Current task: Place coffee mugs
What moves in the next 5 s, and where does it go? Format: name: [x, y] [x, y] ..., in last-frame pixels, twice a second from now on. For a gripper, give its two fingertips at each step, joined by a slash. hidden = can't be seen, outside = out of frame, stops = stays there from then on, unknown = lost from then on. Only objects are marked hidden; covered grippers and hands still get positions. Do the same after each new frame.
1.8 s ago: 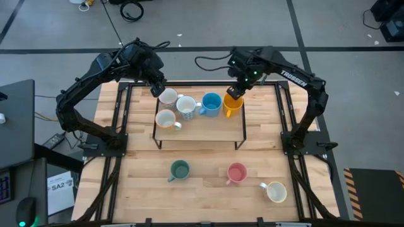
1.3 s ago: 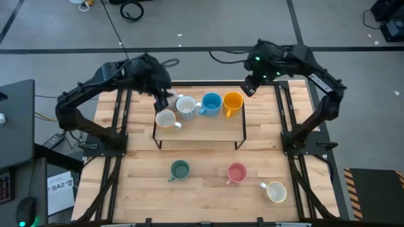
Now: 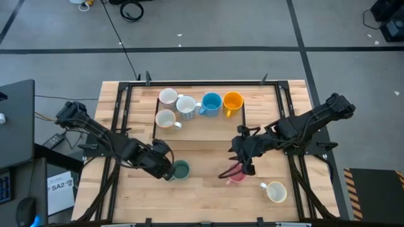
green mug: [179, 170] [179, 170] [179, 171] [179, 171] [190, 173] [195, 172] [195, 171] [194, 171] [195, 171] [194, 170] [191, 169]
robot's left gripper: [168, 161]/[172, 165] [172, 164]/[176, 168] [171, 164]/[175, 167] [173, 166]/[175, 168] [183, 170]/[183, 170] [189, 165]/[190, 165] [189, 165]/[190, 165] [189, 165]/[190, 165] [190, 167]/[191, 167] [190, 166]/[191, 166] [184, 163]/[184, 164]
robot's right gripper: [229, 158]/[229, 152] [224, 161]/[223, 154] [224, 161]/[223, 155] [223, 162]/[222, 155] [220, 165]/[218, 158] [211, 176]/[207, 170] [200, 173]/[197, 167] [203, 176]/[199, 171] [206, 176]/[202, 171] [203, 175]/[200, 170] [200, 173]/[197, 168]

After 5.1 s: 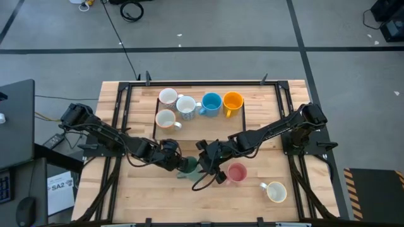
green mug: [191, 169] [190, 168] [189, 166] [190, 166] [192, 167] [195, 167] [201, 163] [216, 149] [230, 129] [232, 125] [232, 125]
robot's right gripper: [198, 172]/[195, 167] [195, 170]/[193, 165] [195, 170]/[193, 165] [200, 171]/[198, 167] [199, 170]/[198, 168] [200, 173]/[200, 172] [208, 169]/[208, 169] [223, 160]/[223, 160] [239, 135]/[239, 135] [239, 133]/[239, 133] [239, 133]/[238, 132]

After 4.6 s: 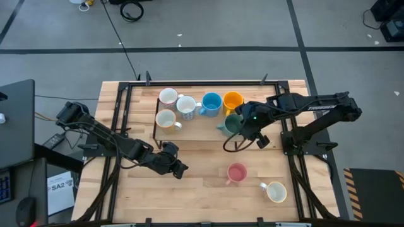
robot's right gripper: [239, 133]/[238, 132] [239, 133]/[238, 132] [240, 133]/[238, 131] [239, 131]/[237, 127] [241, 130]/[239, 127] [241, 136]/[239, 132] [249, 177]/[245, 174] [247, 184]/[244, 181] [247, 181]/[244, 178] [248, 183]/[246, 180] [245, 178]/[243, 175]

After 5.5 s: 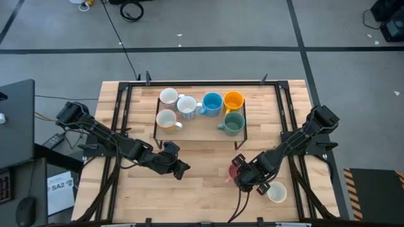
pink mug: [237, 172] [233, 172] [214, 166] [202, 133] [204, 122] [208, 119] [211, 122] stops
robot's right gripper: [245, 178]/[244, 176] [240, 178]/[240, 178] [222, 170]/[222, 170] [210, 139]/[210, 139] [211, 125]/[211, 125] [216, 125]/[216, 125] [220, 128]/[219, 128] [221, 129]/[221, 128] [220, 129]/[219, 128] stops

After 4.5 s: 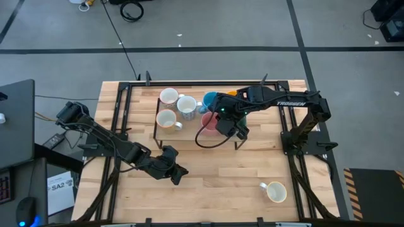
robot's left gripper: [187, 171]/[188, 172] [187, 171]/[188, 172] [187, 171]/[188, 172] [187, 169]/[189, 171] [193, 168]/[194, 170] [207, 180]/[207, 183] stops
robot's right gripper: [220, 129]/[217, 127] [219, 128]/[217, 126] [221, 137]/[218, 134] [228, 150]/[225, 147] [253, 180]/[251, 176] [275, 191]/[274, 187] [284, 182]/[283, 178] [280, 185]/[279, 181] [278, 184]/[277, 180] [275, 185]/[274, 181] [275, 187]/[273, 184]

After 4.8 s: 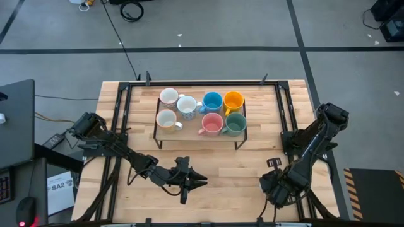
white mug with yellow rim: [272, 189] hidden hidden [243, 176] [243, 172] [243, 171] [242, 169] [240, 168] stops
robot's left gripper: [208, 180]/[208, 183] [208, 180]/[208, 183] [208, 180]/[208, 183] [208, 180]/[208, 183] [208, 171]/[209, 177] [229, 181]/[230, 190] [234, 176]/[236, 184] [234, 174]/[236, 181] [234, 170]/[236, 177] stops
robot's right gripper: [274, 184]/[273, 180] [273, 188]/[273, 188] [255, 186]/[255, 185] [239, 172]/[239, 172] [240, 171]/[240, 171] [240, 170]/[240, 170] [240, 170]/[240, 170] [238, 168]/[238, 168] stops

